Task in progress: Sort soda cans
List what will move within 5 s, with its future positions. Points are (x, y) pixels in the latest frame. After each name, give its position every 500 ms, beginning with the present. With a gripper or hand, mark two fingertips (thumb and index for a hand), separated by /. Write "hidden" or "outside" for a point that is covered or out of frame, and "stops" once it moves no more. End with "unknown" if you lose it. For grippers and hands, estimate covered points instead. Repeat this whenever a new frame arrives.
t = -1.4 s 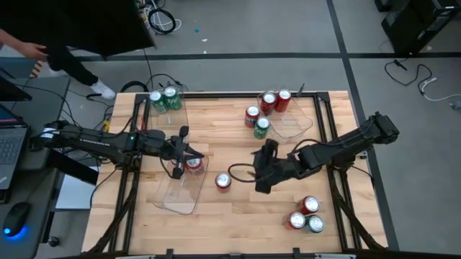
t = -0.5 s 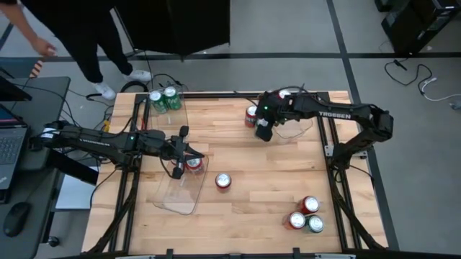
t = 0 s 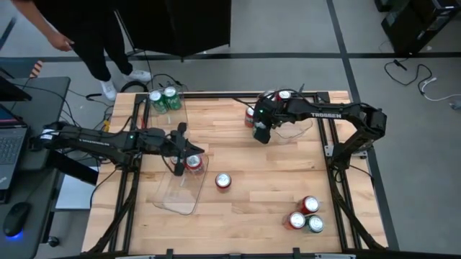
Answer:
green soda can: (260, 129) (240, 126) (220, 123) (210, 127) (210, 132) stops
human hand: (73, 42)/(71, 49) (75, 51)/(72, 58) (77, 60)/(73, 66) (86, 44)/(84, 51) (44, 22)/(42, 30) outside outside outside outside outside outside
robot's left gripper: (204, 151)/(204, 152) (201, 148)/(201, 149) (199, 147)/(199, 147) (197, 148)/(197, 148) (197, 148)/(197, 148) (197, 148)/(197, 148) (197, 143)/(197, 144) (197, 139)/(197, 140) (206, 129)/(206, 129) (209, 125)/(210, 132) (208, 122)/(210, 135)
robot's right gripper: (257, 133)/(263, 122) (238, 138)/(243, 126) (220, 125)/(224, 113) (209, 130)/(212, 118) (209, 135)/(212, 122) (206, 139)/(210, 122) (211, 121)/(215, 108) (216, 120)/(216, 119) (238, 127)/(239, 126) (244, 137)/(244, 137) (244, 138)/(244, 138)

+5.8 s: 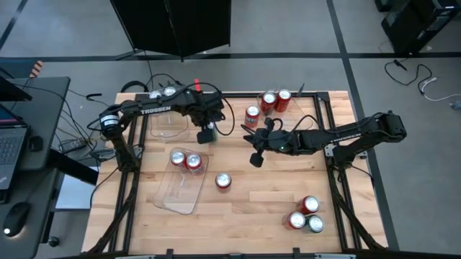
green soda can: (210, 133) (210, 133) (210, 133) (211, 133) (211, 135) (209, 136) (209, 135) hidden hidden (167, 111) (162, 114)
robot's left gripper: (207, 121)/(209, 134) (208, 120)/(211, 133) (208, 119)/(211, 131) (210, 120)/(213, 132) (210, 123)/(213, 134) (207, 125)/(210, 137) (206, 121)/(208, 130) (204, 112)/(206, 121) (188, 99)/(193, 108) (164, 100)/(171, 108) (155, 106)/(163, 112)

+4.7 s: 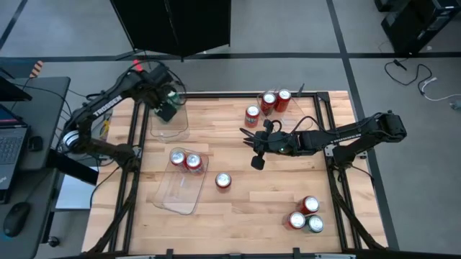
robot's left gripper: (157, 105)/(166, 112) (153, 107)/(161, 113) (155, 108)/(163, 114) (150, 103)/(161, 112) (150, 98)/(161, 108) (173, 87)/(182, 98) (197, 103)/(202, 114) (207, 117)/(209, 130) (208, 120)/(209, 133) stops
robot's right gripper: (244, 142)/(244, 141) (244, 142)/(244, 141) (244, 142)/(244, 141) (244, 143)/(244, 141) (243, 142)/(244, 141) (242, 143)/(243, 140) (233, 155)/(235, 146) (235, 135)/(242, 124) (232, 166)/(233, 150) (227, 183)/(227, 166) (218, 189)/(218, 173)

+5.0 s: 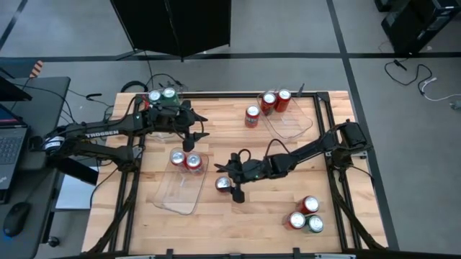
red soda can: (223, 185) (223, 185) (223, 184) (223, 183) (226, 178) (237, 157) (249, 136) (263, 117) (285, 111) (294, 109) (295, 109)
robot's right gripper: (218, 189)/(218, 173) (221, 191)/(219, 173) (219, 192)/(218, 175) (220, 192)/(218, 175) (222, 191)/(222, 174) (220, 192)/(220, 175) (221, 182)/(222, 168) (262, 114)/(274, 105) (285, 107)/(297, 103) (288, 106)/(300, 103) (289, 106)/(302, 103)

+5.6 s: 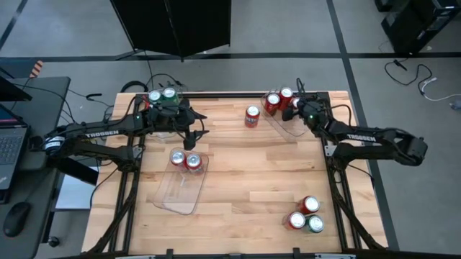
orange-red soda can with pale label: (252, 117) (252, 117) (252, 117) (245, 132) (236, 146) (225, 159) (214, 167) (192, 172) (174, 173) stops
robot's left gripper: (207, 118)/(209, 131) (207, 117)/(209, 130) (207, 117)/(209, 130) (207, 117)/(209, 130) (206, 117)/(209, 130) (207, 117)/(209, 130) (200, 113)/(203, 126) (185, 101)/(191, 114) (176, 98)/(182, 111) stops
robot's right gripper: (287, 100)/(301, 95) (256, 116)/(265, 106) (246, 113)/(257, 103) (240, 124)/(248, 115) (233, 157)/(238, 145) (222, 169)/(226, 156) (208, 172)/(211, 157) (187, 179)/(188, 162) (169, 179)/(170, 163) stops

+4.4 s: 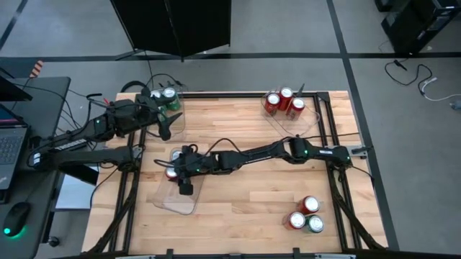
orange-red soda can with pale label: (173, 173) (174, 174) (179, 175) (184, 177) (189, 178) (190, 178) (191, 178) (185, 177) (185, 177) (188, 177) (189, 178)
robot's left gripper: (176, 99)/(182, 112) (176, 100)/(182, 113) (176, 100)/(182, 114) (176, 101)/(182, 114) (176, 102)/(182, 115) (176, 102)/(182, 115) (176, 102)/(182, 115) (175, 103)/(182, 116) (175, 104)/(182, 117) (175, 104)/(182, 117) (182, 117)/(185, 129)
robot's right gripper: (169, 179)/(170, 164) (170, 179)/(171, 165) (183, 195)/(177, 180) (189, 191)/(182, 178) (188, 189)/(181, 172) (199, 181)/(195, 172) (198, 186)/(198, 185) (191, 177)/(191, 177) (194, 178)/(194, 178) (200, 184)/(200, 184) (201, 183)/(201, 183)

